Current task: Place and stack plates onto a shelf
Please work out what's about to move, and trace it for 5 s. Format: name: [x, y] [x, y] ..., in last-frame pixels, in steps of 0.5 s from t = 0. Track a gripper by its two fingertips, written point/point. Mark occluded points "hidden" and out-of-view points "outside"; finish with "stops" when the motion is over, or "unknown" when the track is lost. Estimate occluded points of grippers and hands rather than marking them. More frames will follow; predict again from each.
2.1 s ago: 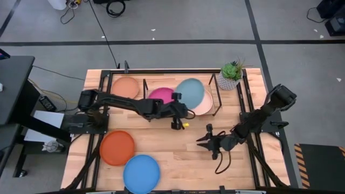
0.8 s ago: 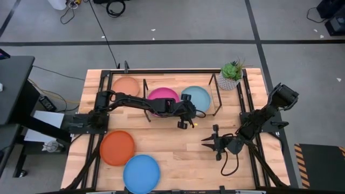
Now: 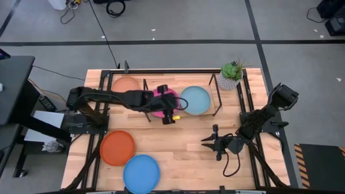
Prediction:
peach plate: [125, 89] [125, 89] [125, 89] [125, 89] [125, 89] [122, 90] [118, 88] [122, 75] [136, 68] [174, 85] [195, 96]
robot's left gripper: [175, 102]/[176, 107] [154, 86]/[156, 90] [133, 82]/[137, 85] [127, 92]/[131, 95] [129, 99]/[132, 102] [126, 100]/[129, 103] [131, 100]/[131, 100] [136, 82]/[136, 83] [148, 76]/[148, 77] [177, 100]/[177, 100] [193, 112]/[193, 112]

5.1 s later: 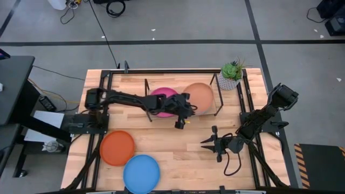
red-orange plate: [117, 148] [117, 148] [117, 148] [117, 148] [117, 148] [117, 148] [117, 148] [116, 145] [122, 137] [139, 136] [161, 129]
robot's left gripper: [195, 114]/[195, 114] [195, 112]/[195, 114] [193, 107]/[193, 111] [191, 104]/[192, 109] [167, 137]/[167, 141] [144, 149]/[145, 153] [134, 146]/[137, 149] [133, 144]/[135, 147] [136, 143]/[136, 143] [145, 151]/[145, 151] [164, 147]/[164, 147]
robot's right gripper: [201, 146]/[201, 143] [201, 147]/[201, 143] [201, 147]/[201, 143] [201, 146]/[201, 143] [200, 144]/[199, 140] [197, 143]/[196, 140] [193, 140]/[192, 136] [192, 139]/[191, 136] [192, 139]/[191, 135] [192, 139]/[191, 136] [195, 144]/[194, 140]

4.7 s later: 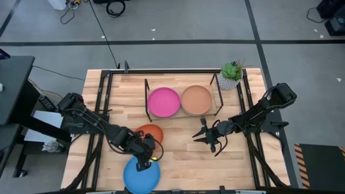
red-orange plate: [147, 138] [171, 123] [181, 111] [170, 103] [167, 102] [165, 102] stops
robot's left gripper: [149, 154]/[149, 154] [173, 136]/[173, 136] [178, 121]/[178, 121] [170, 118]/[170, 118] [168, 117]/[168, 117] [171, 115]/[171, 118] [165, 149]/[164, 152] [151, 156]/[152, 159] [143, 156]/[144, 159] [139, 156]/[140, 159] [137, 152]/[138, 155]
robot's right gripper: [193, 141]/[192, 137] [198, 147]/[196, 144] [201, 149]/[200, 145] [202, 149]/[201, 146] [202, 148]/[201, 145] [200, 146]/[200, 143] [200, 145]/[199, 142] [195, 141]/[194, 138] [192, 137]/[191, 134] stops

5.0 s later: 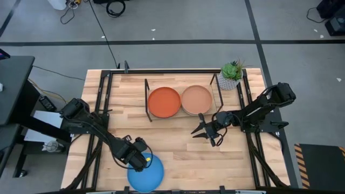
bright blue plate: [146, 172] [146, 172] [146, 172] [146, 172] [146, 172] [146, 172] [148, 172] [161, 164] [171, 127] [172, 100] [168, 98]
robot's left gripper: [137, 152]/[138, 155] [137, 150]/[138, 153] [133, 142]/[135, 145] [137, 147]/[138, 149] [139, 147]/[142, 151] [141, 152]/[143, 157] [141, 154]/[142, 156] [157, 147]/[157, 148] [169, 110]/[169, 111] [170, 78]/[170, 79] [171, 81]/[171, 81]
robot's right gripper: [192, 137]/[191, 134] [193, 138]/[191, 134] [193, 138]/[191, 135] [193, 138]/[191, 135] [193, 138]/[191, 135] [193, 138]/[192, 135] [193, 138]/[192, 135] [193, 138]/[191, 135] [195, 142]/[194, 139] [196, 145]/[195, 141] [199, 147]/[198, 144]

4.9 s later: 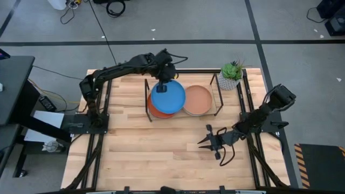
bright blue plate: [168, 97] [165, 101] stops
robot's left gripper: [171, 81]/[171, 82] [169, 80]/[169, 83] [173, 87]/[174, 93] [176, 108]/[176, 112] [163, 116]/[163, 119] [155, 122]/[154, 123] [149, 123]/[148, 124] [145, 124]/[145, 126] [141, 123]/[141, 124] stops
robot's right gripper: [198, 147]/[198, 144] [199, 147]/[198, 144] [199, 147]/[198, 144] [204, 144]/[203, 141] [206, 143]/[206, 142] [208, 136]/[208, 136] [212, 128]/[212, 127] [216, 124]/[216, 124] [222, 120]/[222, 119] [221, 115]/[221, 114] [221, 115]/[221, 114]

